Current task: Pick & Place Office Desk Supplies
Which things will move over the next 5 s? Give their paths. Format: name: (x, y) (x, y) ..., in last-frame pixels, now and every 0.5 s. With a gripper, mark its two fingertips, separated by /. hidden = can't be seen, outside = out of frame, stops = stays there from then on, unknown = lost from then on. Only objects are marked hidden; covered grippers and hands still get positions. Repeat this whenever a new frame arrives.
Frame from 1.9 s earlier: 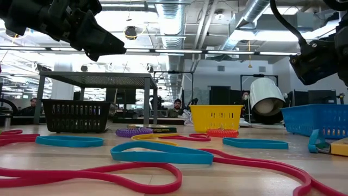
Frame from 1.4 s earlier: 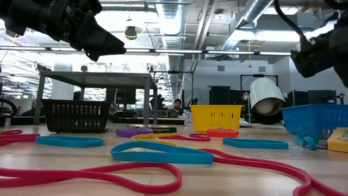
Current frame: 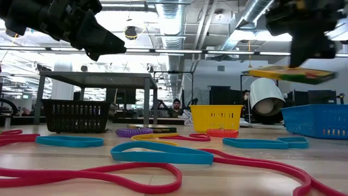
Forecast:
yellow crayon box: (291, 75) (262, 82) (232, 89) (208, 95) hidden hidden hidden hidden hidden hidden hidden
robot's left gripper: (127, 49)/(125, 45) (128, 46)/(126, 42) (128, 45)/(126, 40) (129, 42)/(127, 37) (129, 44)/(127, 39) (130, 41)/(128, 35) (143, 14)/(141, 5) (179, 25)/(178, 17) (185, 43)/(185, 37) (181, 35)/(183, 28) (163, 33)/(159, 24)
robot's right gripper: (287, 70)/(287, 70) (240, 65)/(240, 65) (225, 61)/(225, 61) (218, 81)/(218, 81) (219, 81)/(219, 81) (221, 78)/(221, 78) (237, 33)/(237, 34) (280, 8)/(279, 21) (310, 27)/(309, 37) outside outside

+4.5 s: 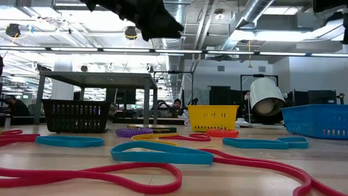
blue rubber band: (70, 142) (70, 142) (70, 142) (70, 142) (70, 142) (70, 142) (69, 142) (82, 119) (106, 80) (102, 78) (91, 90)
robot's left gripper: (181, 35)/(183, 28) (163, 33)/(159, 24) (106, 60)/(89, 51) (85, 96)/(56, 93) (82, 134)/(52, 138) (91, 139)/(65, 144) (86, 144)/(68, 147) (80, 144)/(80, 144) (117, 77)/(117, 77) (105, 60)/(105, 60) (95, 88)/(95, 88)
robot's right gripper: outside outside outside (341, 34)/(340, 44) (342, 37)/(340, 46) (347, 44)/(344, 53) (347, 40)/(344, 50) (347, 40)/(344, 50) (334, 41)/(332, 50) (315, 41)/(314, 49) (274, 54)/(274, 58)

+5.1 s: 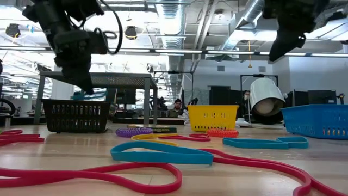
blue rubber band: (89, 95) (83, 116) (83, 117) (82, 121) (82, 125) stops
robot's left gripper: (92, 95)/(92, 95) (91, 109)/(91, 109) (91, 109)/(91, 109) (91, 109)/(91, 108) (94, 107)/(96, 104) (83, 78)/(75, 66) (32, 86)/(20, 82) outside outside outside outside
robot's right gripper: (269, 57)/(269, 60) (265, 59)/(266, 62) (265, 59)/(266, 62) (265, 59)/(266, 62) (265, 59)/(266, 62) (265, 59)/(266, 62) (262, 57)/(263, 60) (262, 57)/(264, 60) (268, 54)/(268, 57) stops

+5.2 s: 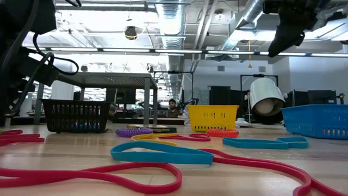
red rubber band: (7, 133) (8, 133) (7, 133) (4, 114) (7, 87) (25, 72) (65, 54) (83, 73) (88, 89) (87, 100) (82, 109)
robot's left gripper: outside outside outside outside (15, 65)/(15, 65) (29, 66)/(29, 66) (69, 27)/(69, 27) (85, 51)/(85, 51) (95, 66)/(95, 66) (85, 92)/(85, 92) (89, 95)/(88, 94)

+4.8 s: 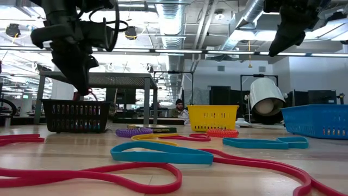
red rubber band: (84, 105) (79, 115) (79, 120) stops
robot's left gripper: (87, 95)/(86, 95) (88, 96)/(82, 93) (136, 43)/(129, 32) (138, 68)/(126, 62) (133, 103)/(117, 103) (130, 126)/(111, 130) (132, 127)/(120, 131) (119, 129)/(116, 130) (126, 127)/(118, 129) (138, 131)/(121, 138) (130, 135)/(126, 136)
robot's right gripper: (270, 52)/(269, 55) (271, 53)/(271, 56) (271, 53)/(270, 56) (270, 52)/(270, 56) (270, 52)/(270, 56) (270, 52)/(271, 56) (270, 52)/(270, 56) (271, 52)/(271, 56) (271, 52)/(271, 56) (273, 51)/(272, 55) (275, 47)/(274, 51)

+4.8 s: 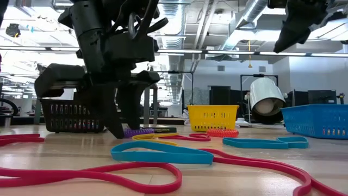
purple spiral wrist coil: (137, 133) (127, 132) (154, 65) (180, 7) (187, 6) (189, 7) (186, 7) (184, 9) (212, 12) (252, 28) (307, 66)
robot's left gripper: (135, 136)/(122, 141) (129, 133)/(129, 133) (146, 52)/(146, 52) outside outside outside outside outside outside (155, 8)/outside (155, 16)/(153, 10)
robot's right gripper: (275, 47)/(274, 52) (275, 47)/(274, 51) (262, 32)/(261, 38) outside outside/(212, 9) (195, 1)/(194, 16) (191, 5)/(191, 7) (192, 4)/(192, 4) outside (261, 26)/(261, 26) (307, 57)/(307, 57)

